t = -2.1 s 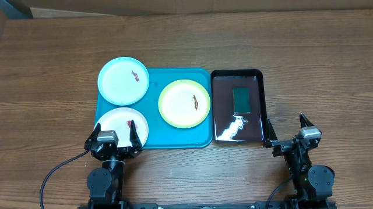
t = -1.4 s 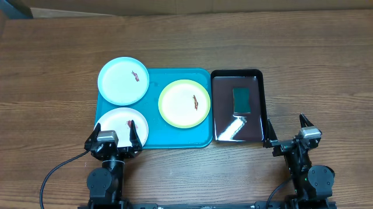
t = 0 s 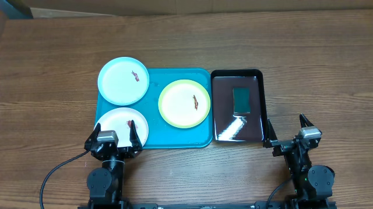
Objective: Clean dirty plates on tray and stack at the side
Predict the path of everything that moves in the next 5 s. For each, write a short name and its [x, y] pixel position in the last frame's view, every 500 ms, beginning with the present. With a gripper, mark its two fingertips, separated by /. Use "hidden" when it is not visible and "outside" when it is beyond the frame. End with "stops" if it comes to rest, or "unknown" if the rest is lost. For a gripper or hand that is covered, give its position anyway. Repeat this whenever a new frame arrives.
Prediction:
robot's left gripper: [100, 124]/[131, 121] [100, 124]/[131, 121] [100, 124]/[131, 121] [99, 123]/[130, 120] [94, 122]/[129, 122] [97, 92]/[133, 92] [128, 96]/[135, 95] [145, 102]/[147, 102] [148, 101]/[150, 100] [148, 99]/[150, 98] [151, 97]/[157, 96]

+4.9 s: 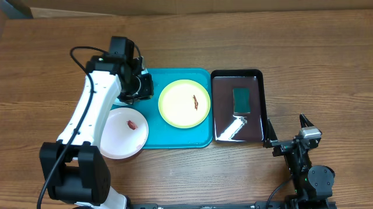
robot's left gripper: [148, 96]/[152, 95] [156, 104]/[163, 103] [156, 108]/[161, 107] [157, 106]/[162, 106] [157, 105]/[162, 104] [158, 105]/[161, 105] stops
robot's right gripper: [268, 119]/[300, 115] [268, 119]/[300, 115] [268, 119]/[300, 115] [265, 120]/[295, 115] [271, 112]/[301, 109] [268, 81]/[294, 84] [240, 96]/[264, 97] [237, 96]/[260, 96] [236, 102]/[257, 102] [231, 102]/[250, 102] [234, 104]/[251, 103]

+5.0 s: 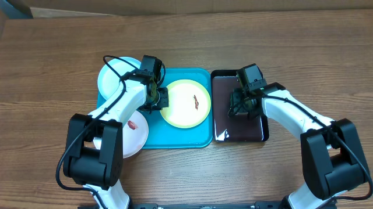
green sponge: [241, 101] [241, 101] [242, 95] [244, 88] [243, 88] [243, 88] [243, 87] [244, 87] [242, 90] [240, 92] [241, 94]
robot's right gripper: [234, 104]/[251, 103] [239, 104]/[246, 103] [244, 97]/[244, 97] [248, 90]/[248, 90] [247, 91]/[247, 91] [247, 89]/[247, 89] [247, 89]/[247, 89] [247, 89]/[247, 89] [248, 92]/[248, 92] [242, 95]/[242, 95] [243, 97]/[243, 97]

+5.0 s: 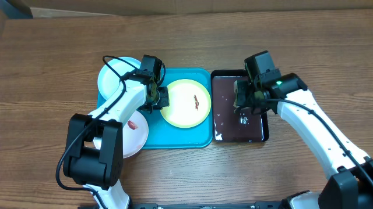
green sponge: [241, 94] [240, 71] [204, 89] [196, 96] [195, 99] [196, 101] [207, 98] [222, 95] [236, 91] [245, 101] [247, 102]
robot's right gripper: [243, 97]/[243, 97] [239, 75]/[239, 75] [206, 88]/[206, 88] [202, 93]/[202, 93] [201, 98]/[201, 98] [200, 100]/[200, 100] [193, 106]/[193, 106] [180, 111]/[180, 111] [233, 91]/[233, 91] [242, 100]/[253, 100] [246, 77]/[269, 81]

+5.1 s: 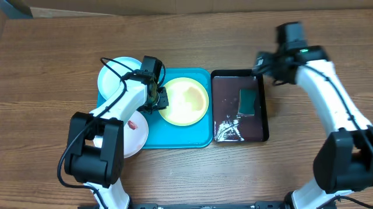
yellow plate: [183, 102] [182, 102] [184, 94] [187, 80] [211, 81] [232, 85] [238, 86] [238, 88] [193, 79] [137, 67] [74, 74]
robot's left gripper: [154, 107]/[162, 105] [159, 108]/[159, 108] [150, 95]/[150, 95] [148, 76]/[148, 76] [184, 76]/[184, 76] [211, 83]/[211, 83] [220, 84]/[220, 84] [220, 84]/[220, 84] [197, 84]/[198, 84] [137, 70]/[137, 70] [51, 100]/[51, 99]
robot's right gripper: [258, 68]/[282, 74] [284, 69]/[309, 82] stops

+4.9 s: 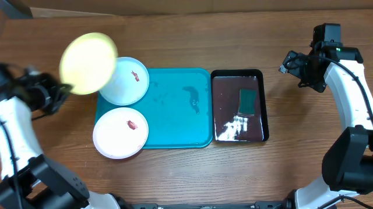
yellow plate: [89, 63] [43, 98] [56, 94] [69, 93] stops
light blue plate: [123, 81] [123, 81] [123, 81] [123, 81] [123, 81] [123, 81] [124, 81] [129, 81] [144, 81] [174, 93] [180, 98]
robot's left gripper: [73, 87]/[73, 86] [30, 124]/[30, 124] [45, 115]/[45, 114] [55, 110]/[61, 99] [81, 61]/[91, 56] [90, 72]/[103, 68] [98, 78]/[104, 76] [102, 80]/[103, 80] [122, 86]/[122, 86] [155, 95]/[155, 95] [147, 96]/[156, 96]

